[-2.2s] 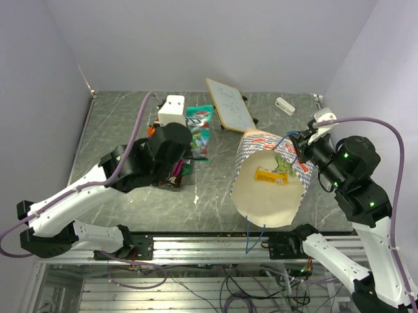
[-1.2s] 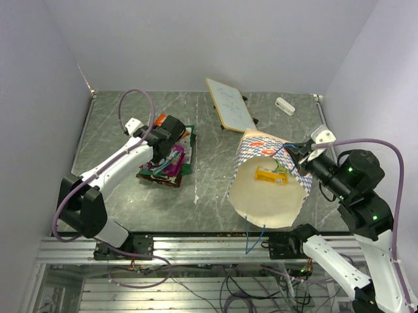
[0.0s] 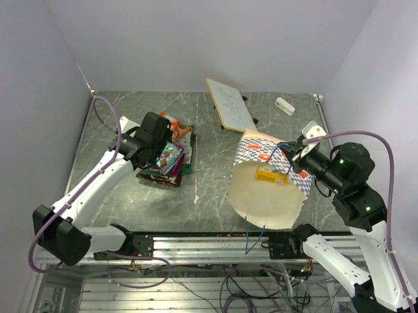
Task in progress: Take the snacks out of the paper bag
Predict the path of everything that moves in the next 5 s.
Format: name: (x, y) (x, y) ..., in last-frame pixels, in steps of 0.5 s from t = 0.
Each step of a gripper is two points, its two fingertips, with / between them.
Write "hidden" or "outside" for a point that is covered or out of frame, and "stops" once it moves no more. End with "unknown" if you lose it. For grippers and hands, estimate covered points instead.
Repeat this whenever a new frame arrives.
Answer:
yellow snack packet: (271, 176) (271, 176) (271, 176) (268, 177) (268, 177) (268, 177) (269, 178) hidden (271, 184) (265, 188) (257, 191)
robot's left gripper: (155, 154)/(167, 134) (182, 143)/(196, 129) (189, 143)/(205, 140) (198, 161)/(211, 166) (242, 203)/(252, 223) (250, 190)/(261, 207) (258, 172)/(268, 188) (262, 179)/(268, 189) (264, 187)/(264, 187) (260, 192)/(260, 192) (250, 192)/(250, 192)
robot's right gripper: (278, 143)/(278, 143) (272, 140)/(273, 140) (256, 136)/(256, 136) (256, 132)/(256, 132) (259, 135)/(259, 135) (264, 135)/(265, 135) (265, 133)/(265, 133) (264, 132)/(265, 132) (267, 133)/(268, 133) (268, 135)/(269, 134) (270, 131)/(270, 131)

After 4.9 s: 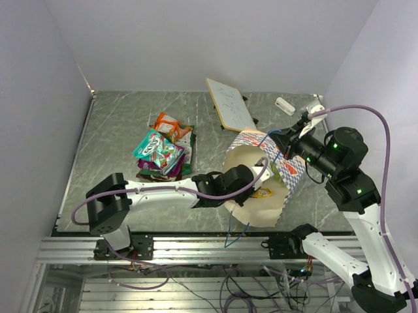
yellow snack packet: (258, 193) (250, 184) (224, 158) (187, 128) hidden hidden hidden (152, 143) stops
robot's left gripper: (251, 192)/(251, 192) (242, 185)/(242, 185) (217, 161)/(217, 161) (176, 133)/(176, 133) (153, 135)/(153, 135) (151, 141)/(161, 142) (164, 137)/(185, 137) (224, 173)/(240, 185) (255, 190)/(262, 199) (269, 179)/(283, 190) (271, 170)/(283, 177)
robot's right gripper: (269, 132)/(270, 131) (274, 126)/(275, 126) (276, 125)/(277, 125) (276, 124)/(276, 124) (275, 125)/(276, 124) (275, 126)/(276, 125) (272, 127)/(273, 127) (272, 127)/(273, 126) (272, 125)/(273, 125) (272, 123)/(272, 123) (271, 127)/(272, 126)

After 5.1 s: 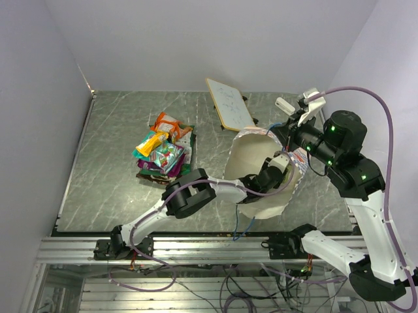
blue checkered paper bag: (265, 171) (266, 172) (264, 173) (265, 171) (261, 174) (261, 174) (261, 174) (259, 176) (242, 182) (254, 157) (272, 157)
light green snack packet: (281, 171) (278, 171) (274, 182) (248, 185) (204, 153) (166, 136) (159, 148) (160, 156) (160, 163) (148, 194) (148, 195)
robot's left gripper: (273, 169)/(281, 175) (269, 171)/(274, 174) (264, 178)/(269, 182) (238, 180)/(240, 184) (188, 138)/(191, 140) (155, 135)/(159, 135) (151, 148)/(154, 148) (147, 154)/(161, 152) (144, 149)/(166, 146) (142, 144)/(165, 139) (153, 141)/(175, 135)
robot's right gripper: (271, 127)/(272, 127) (271, 127)/(272, 127) (273, 127)/(273, 127) (277, 124)/(278, 124) (276, 124)/(277, 124) (276, 125)/(277, 125) (275, 126)/(276, 125) (269, 128)/(270, 127) (281, 112)/(282, 112) (313, 130)/(314, 131) (328, 140)/(329, 140)

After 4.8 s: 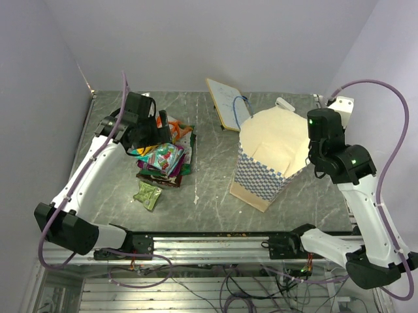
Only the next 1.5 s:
robot's left gripper: (148, 145)/(171, 140) (162, 128)/(182, 120) (144, 89)/(166, 81) (87, 91)/(112, 79)
robot's right gripper: (326, 137)/(326, 137) (317, 139)/(328, 142) (325, 107)/(355, 115) (315, 89)/(343, 98)

